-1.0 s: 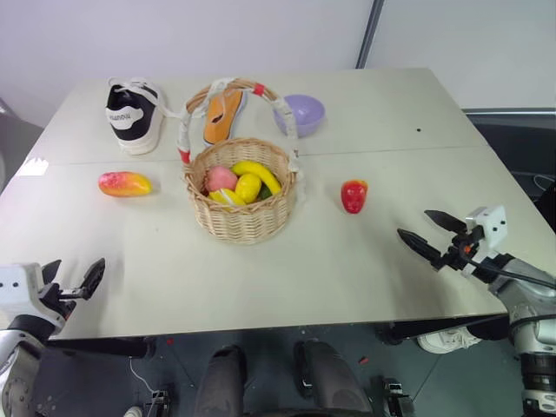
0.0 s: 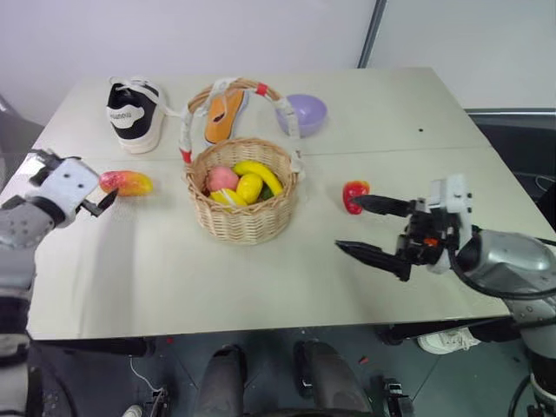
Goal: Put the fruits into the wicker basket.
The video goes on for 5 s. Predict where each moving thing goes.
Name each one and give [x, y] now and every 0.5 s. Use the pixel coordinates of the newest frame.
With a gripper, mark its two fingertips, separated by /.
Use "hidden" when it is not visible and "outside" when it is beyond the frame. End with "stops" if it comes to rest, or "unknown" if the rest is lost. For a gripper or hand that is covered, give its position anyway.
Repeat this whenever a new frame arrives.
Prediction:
red and yellow mango: [125, 183] [125, 183] [122, 182] [169, 182] [249, 169] [257, 194] [259, 199] stops
red wax apple: [354, 195] [354, 195] [354, 195] [361, 197] [361, 197] [361, 197] [360, 196] [358, 191] [264, 162] [273, 179] [273, 179]
left gripper: [76, 159]/[118, 189] [118, 169]/[140, 198] [116, 171]/[129, 193] [156, 174]/[177, 198] [236, 160]/[255, 187] [238, 188]/[260, 220] [241, 196]/[263, 227] [203, 194]/[229, 223] [177, 195]/[205, 218] [189, 185]/[217, 210] [207, 180]/[234, 206]
right gripper: [348, 200]/[334, 242] [324, 204]/[310, 248] [322, 201]/[308, 245] [328, 192]/[314, 236] [338, 185]/[319, 221] [364, 181]/[336, 195] [369, 185]/[342, 194] [367, 178]/[342, 194] [273, 147]/[249, 169] [288, 142]/[258, 179] [301, 149]/[272, 163]

